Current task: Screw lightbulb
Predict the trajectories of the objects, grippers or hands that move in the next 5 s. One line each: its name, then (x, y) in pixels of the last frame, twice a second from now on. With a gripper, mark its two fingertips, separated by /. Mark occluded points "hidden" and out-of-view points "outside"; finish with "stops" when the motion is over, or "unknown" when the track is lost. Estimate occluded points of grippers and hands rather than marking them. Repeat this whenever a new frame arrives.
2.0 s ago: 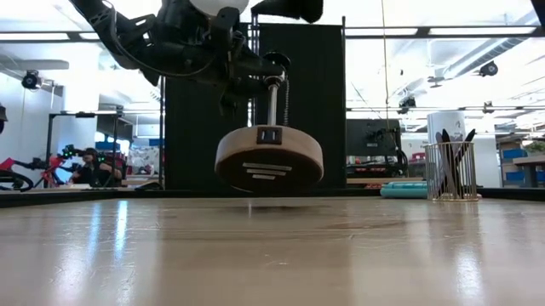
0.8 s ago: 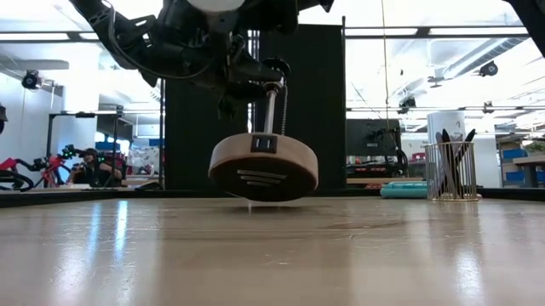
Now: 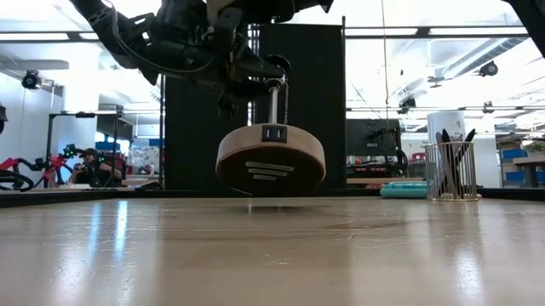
lamp with round wooden base: (272, 136) (276, 135) (280, 133) (282, 131) (284, 125) (284, 124) (282, 122) stops
left gripper: (284, 72)/(273, 88) (284, 71)/(273, 88) (284, 69)/(273, 86) (285, 67)/(274, 84) (286, 63)/(275, 79) (285, 63)/(275, 79) (282, 63)/(272, 78) stops
right gripper: (230, 18)/(232, 9) (217, 12)/(227, 6) (215, 10)/(225, 4) (212, 8)/(223, 3) stops

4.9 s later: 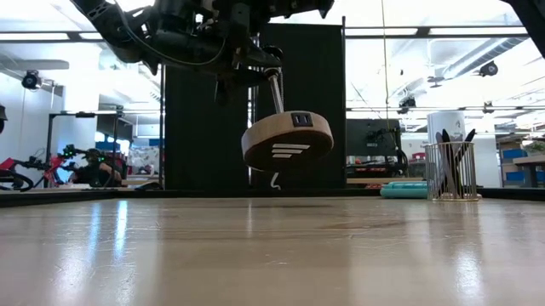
lamp with round wooden base: (284, 119) (286, 120) (288, 121) (286, 126) (285, 131) (282, 133) (278, 133) (270, 136) (259, 143) (254, 144) (250, 145)
white lightbulb: (222, 0) (223, 0) (224, 0) (225, 0) (225, 0) (226, 0) hidden hidden (222, 9) (222, 20) (221, 31)
left gripper: (281, 62)/(271, 77) (282, 63)/(272, 78) (284, 64)/(272, 79) (283, 69)/(271, 84) (282, 74)/(270, 88) (280, 76)/(268, 91) (276, 76)/(264, 91) (270, 84)/(259, 96) (262, 95)/(254, 105) (259, 99)/(252, 108) (256, 103)/(250, 110)
right gripper: (213, 5)/(222, 0) (216, 8)/(224, 1) (219, 10)/(226, 3) (216, 10)/(224, 3) (213, 9)/(222, 3) (212, 10)/(220, 3) (213, 14)/(218, 4) (222, 20)/(226, 10) (238, 29)/(241, 20) (238, 49)/(241, 39) (237, 70)/(241, 59)

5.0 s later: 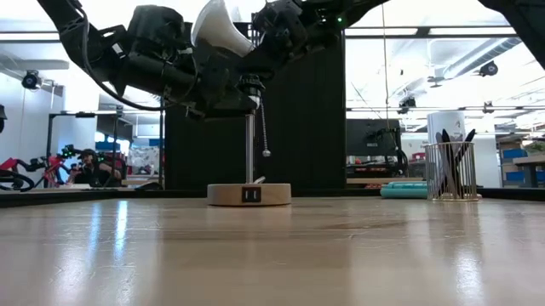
white lightbulb: (221, 31) (222, 29) (221, 27) (212, 22) (208, 20) (208, 20) (207, 20) (202, 19) (201, 18) (200, 16) hidden
left gripper: (256, 103)/(250, 110) (252, 100)/(246, 107) (248, 97)/(242, 104) (245, 93)/(240, 104) (238, 89)/(234, 103) (228, 83)/(224, 101) (218, 78)/(215, 99) (218, 66)/(216, 90) (231, 68)/(224, 87) (236, 73)/(228, 87) (236, 73)/(228, 88)
right gripper: (237, 70)/(241, 59) (235, 69)/(240, 59) (233, 68)/(238, 58) (228, 64)/(233, 53) (227, 63)/(232, 52) (228, 64)/(234, 52) (230, 65)/(236, 53) (230, 64)/(235, 54) (227, 63)/(233, 53) (228, 64)/(234, 54) (255, 55)/(260, 45)

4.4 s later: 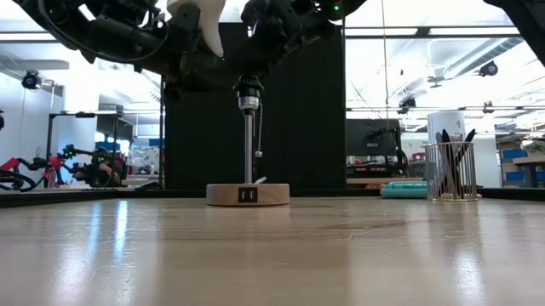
white lightbulb: (200, 16) hidden hidden hidden hidden (543, 173) (525, 175) (499, 179) (459, 165) (359, 81) (258, 13)
left gripper: (236, 73)/(228, 87) (236, 73)/(228, 88) (236, 73)/(228, 89) (232, 69)/(224, 85) (211, 50)/(203, 61) (190, 31)/(181, 38) (164, 20)/(149, 34) (136, 12)/(113, 35) (116, 4)/(90, 31) (126, 1)/(114, 5) (153, 44)/(154, 65)
right gripper: (223, 65)/(228, 55) (250, 57)/(255, 47) (276, 48)/(282, 38) (318, 54)/(323, 44) (421, 116)/(424, 105) (524, 179)/(525, 166) (529, 199)/(532, 186) (508, 209)/(516, 196) (472, 198)/(483, 188) (368, 102)/(384, 108) (252, 17)/(258, 18)

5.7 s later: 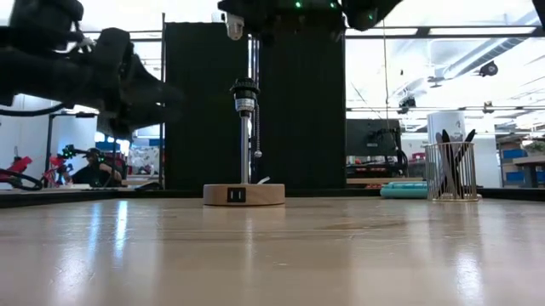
white lightbulb: (233, 2) (238, 39) (241, 41) (245, 43) (248, 46) (249, 47) (250, 48) (250, 48) (250, 48) (252, 50) (248, 54)
left gripper: (184, 94)/(182, 115) (203, 114)/(203, 131) (215, 121)/(215, 130) (244, 128)/(242, 136) (244, 122)/(243, 131) (245, 119)/(243, 128) (246, 116)/(244, 124) (253, 133)/(246, 139) stops
right gripper: (218, 6)/(226, 9) (227, 48)/(234, 46) (230, 50)/(237, 47) (234, 54)/(241, 51) (237, 57)/(244, 54) (237, 58)/(244, 55) (237, 59)/(244, 56) (237, 59)/(244, 56) (237, 59)/(244, 56) (238, 61)/(245, 58) (237, 67)/(244, 64)

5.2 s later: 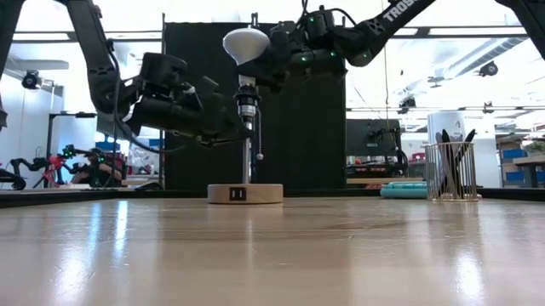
lamp with round wooden base: (246, 149) (245, 149) (245, 151) (249, 152) (250, 153) (250, 153) (251, 153) (251, 153) (251, 153) (259, 153) (256, 154)
white lightbulb: (247, 55) (245, 58) (246, 63) (250, 67) (252, 67) (251, 67) (252, 67) (253, 68) (254, 68) (256, 71) (256, 72)
left gripper: (254, 133)/(247, 139) (254, 135)/(247, 139) (255, 137)/(248, 140) (255, 134)/(248, 138) (251, 128)/(244, 133) (254, 120)/(248, 127) (259, 116)/(252, 125) (258, 118)/(252, 126) (258, 119)/(252, 128) (266, 122)/(258, 128) (264, 122)/(256, 128)
right gripper: (236, 69)/(244, 66) (235, 73)/(243, 71) (237, 77)/(245, 75) (241, 81)/(249, 79) (242, 82)/(250, 79) (241, 82)/(250, 79) (241, 82)/(250, 79) (242, 82)/(251, 79) (243, 82)/(251, 79) (247, 85)/(255, 83) (246, 86)/(255, 83)

